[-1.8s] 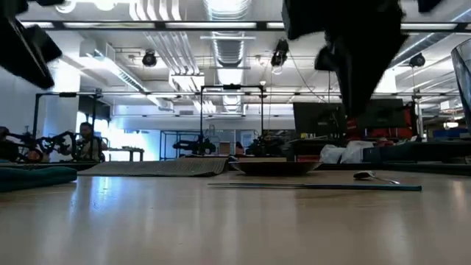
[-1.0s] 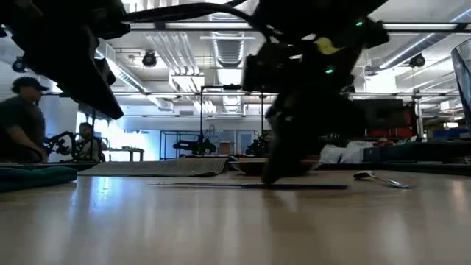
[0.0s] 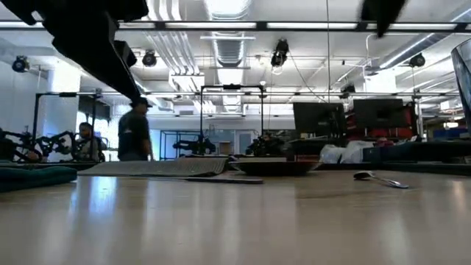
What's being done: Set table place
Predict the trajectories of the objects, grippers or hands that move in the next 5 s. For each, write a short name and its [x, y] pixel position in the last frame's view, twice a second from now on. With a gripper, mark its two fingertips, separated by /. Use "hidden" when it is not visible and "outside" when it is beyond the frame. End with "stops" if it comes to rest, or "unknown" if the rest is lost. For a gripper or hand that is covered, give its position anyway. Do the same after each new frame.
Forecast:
dark chopsticks: [195, 180] [195, 180] [195, 180] [195, 180] [195, 180] [195, 180] [195, 180] [195, 180] [195, 180] [229, 179] [314, 177]
clear drinking glass: [470, 109] [470, 109] [451, 102] [401, 83] [381, 116] [367, 136] stops
left gripper: [136, 103]/[141, 97] [137, 104]/[142, 99] [140, 99]/[145, 94] [143, 94]/[148, 91] [143, 94]/[148, 91] [144, 94]/[149, 91] [146, 95]/[151, 91] [151, 110]/[156, 106] [151, 127]/[156, 123] [148, 123]/[154, 120] [146, 124]/[151, 121]
right gripper: [378, 37]/[382, 36] [470, 44]/[470, 40] [452, 72]/[455, 68] [405, 69]/[414, 65] [386, 103]/[395, 100] [369, 115]/[377, 113] [355, 83]/[361, 83] [303, 63]/[323, 67] [230, 111]/[258, 116] [243, 169]/[247, 170] [317, 175]/[323, 175]

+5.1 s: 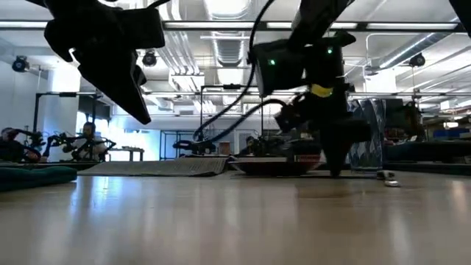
gray woven placemat: [156, 168] [156, 168] [156, 168] [156, 168] [155, 168] [151, 169] stops
gray woven placemat: [156, 171] [156, 171] [156, 171] [156, 171] [155, 171] [151, 172] stops
left gripper: [145, 124]/[151, 121] [160, 135]/[165, 131] [154, 150]/[159, 147] [148, 166]/[154, 164] [144, 176]/[151, 175] [144, 178]/[151, 177] [144, 180]/[151, 179] [160, 176]/[166, 172] [161, 179]/[167, 176] [166, 180]/[173, 176] [174, 170]/[180, 166]
right gripper: [332, 176]/[338, 176] [302, 117]/[306, 117] [298, 132]/[303, 132] [295, 146]/[300, 147] [293, 155]/[299, 156] [292, 155]/[298, 156] [292, 155]/[298, 156] [259, 153]/[264, 157] [248, 171]/[253, 177] [243, 169]/[248, 176] [253, 175]/[257, 179]

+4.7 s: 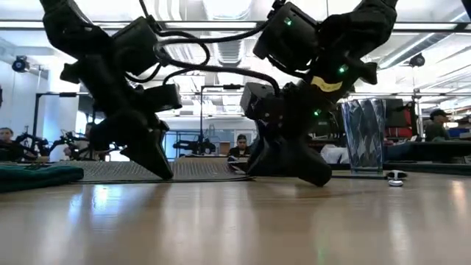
clear drinking glass: [364, 137] [364, 137] [364, 137] [364, 137] [364, 137] [364, 137] [364, 137] [365, 137] [366, 137] [372, 137] [376, 136]
dark shallow plate: [274, 168] [274, 168] [274, 168] [274, 168] [274, 168] [274, 168] [277, 168] [291, 168] [305, 168] [309, 168] [313, 168]
folded green napkin: [31, 178] [31, 178] [44, 180] [38, 181] [31, 181] [31, 181] [29, 181] [22, 181] [15, 181] hidden hidden
gray woven placemat: [147, 171] [149, 172] [151, 171] [149, 171] [147, 172] [149, 173] [154, 174] [167, 174] [180, 174] stops
gray woven placemat: [147, 174] [149, 174] [151, 174] [149, 174] [147, 174] [149, 176] [154, 177] [167, 177] [180, 177] stops
left gripper: [166, 180]/[173, 176] [180, 164]/[184, 160] [188, 173]/[195, 168] [168, 160]/[174, 156] [148, 148]/[152, 145] [123, 152]/[129, 148] [98, 158]/[106, 154] [73, 175]/[86, 172] [48, 191]/[66, 190] [21, 189]/[29, 186] [0, 185]/[0, 181]
right gripper: [245, 171]/[249, 176] [258, 177]/[263, 181] [252, 174]/[258, 178] [242, 152]/[248, 156] [232, 130]/[238, 133] [218, 113]/[223, 116] [213, 106]/[217, 111] [246, 145]/[252, 148] [280, 183]/[287, 185] stops

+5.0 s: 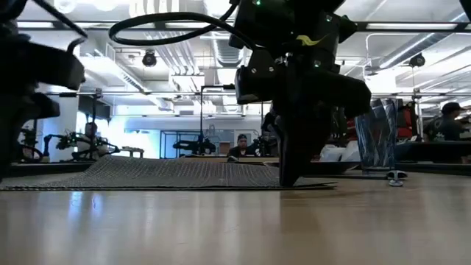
gray woven placemat: [180, 174] [177, 174] [178, 174] [186, 171] [195, 158] [205, 145] [208, 141] [208, 127] [201, 114] [188, 114] [175, 114]
gray woven placemat: [180, 177] [177, 177] [177, 177] [182, 182] [191, 186] [199, 191] [199, 192] [191, 191] [180, 190] [169, 191] [159, 192]
left gripper: [0, 185]/[0, 181] [0, 180]/[28, 178] [50, 184]/[70, 172] [67, 181]/[78, 174] [85, 144]/[93, 138] [103, 118]/[114, 101] [125, 94]/[135, 86] [142, 60]/[151, 54] [149, 34]/[157, 29] [146, 33]/[155, 28] [144, 33]/[152, 28]
right gripper: [280, 185]/[289, 187] [268, 185]/[277, 188] [268, 185]/[277, 188] [262, 164]/[269, 166] [276, 114]/[283, 117] [294, 110]/[300, 116] [280, 89]/[287, 94] [268, 119]/[274, 124] [262, 151]/[269, 157] [269, 138]/[275, 144] [275, 125]/[282, 131]

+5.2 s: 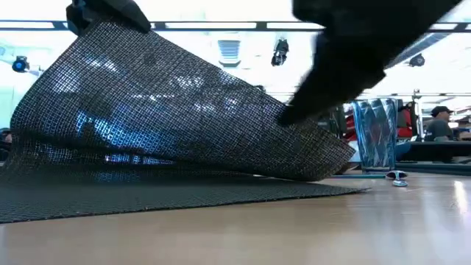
dark chopsticks: [344, 177] [344, 179] [343, 181] hidden hidden hidden [367, 183] stops
gray woven placemat: [169, 114] [176, 122] [183, 131] [177, 199] [171, 199] [162, 198] [154, 197] [151, 192] [151, 180] [149, 186] [148, 192]
gray woven placemat: [155, 193] [175, 201] [195, 208] [199, 212] [196, 212] [193, 212] [188, 212] [174, 210] [165, 209] [161, 208] [157, 207]
left gripper: [144, 32]/[151, 27] [125, 52]/[133, 48] [107, 72]/[115, 69] [109, 61]/[115, 57] [173, 68]/[179, 62] [264, 107]/[282, 96] [340, 148]/[370, 136] [334, 168]/[362, 163] [344, 167]/[351, 160] [334, 158]/[342, 151] [324, 149]/[333, 142]
right gripper: [277, 119]/[284, 126] [333, 151]/[343, 157] [388, 183]/[402, 187] [404, 191]/[418, 195] [399, 191]/[413, 196] [377, 180]/[390, 187] [355, 168]/[368, 178] [354, 168]/[366, 176] [354, 170]/[365, 177] [344, 169]/[355, 176] [335, 168]/[345, 176]

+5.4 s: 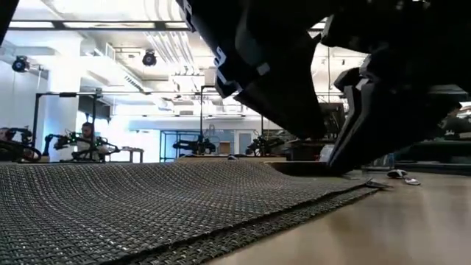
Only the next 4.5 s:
gray woven placemat: [147, 197] [147, 197] [141, 197] [132, 196] [122, 195] [117, 194] [116, 194] [109, 184] [87, 160] [74, 158]
gray woven placemat: [155, 206] [155, 206] [147, 206] [138, 204] [129, 203] [125, 202] [122, 202] [119, 202] [126, 204] [136, 206]
left gripper: [316, 141]/[325, 135] [313, 170]/[322, 165] [290, 185]/[297, 181] [261, 182]/[268, 178] [233, 175]/[240, 172] [229, 173]/[235, 169] [241, 177]/[248, 173] [234, 189]/[242, 185] [151, 178]/[160, 173] [110, 168]/[121, 162]
right gripper: [327, 168]/[338, 175] [335, 173]/[345, 179] [334, 190]/[346, 199] [326, 185]/[339, 194] [316, 173]/[331, 181] [291, 180]/[300, 187] [275, 190]/[283, 195] [271, 191]/[281, 196] [282, 190]/[292, 196] [300, 191]/[310, 197]

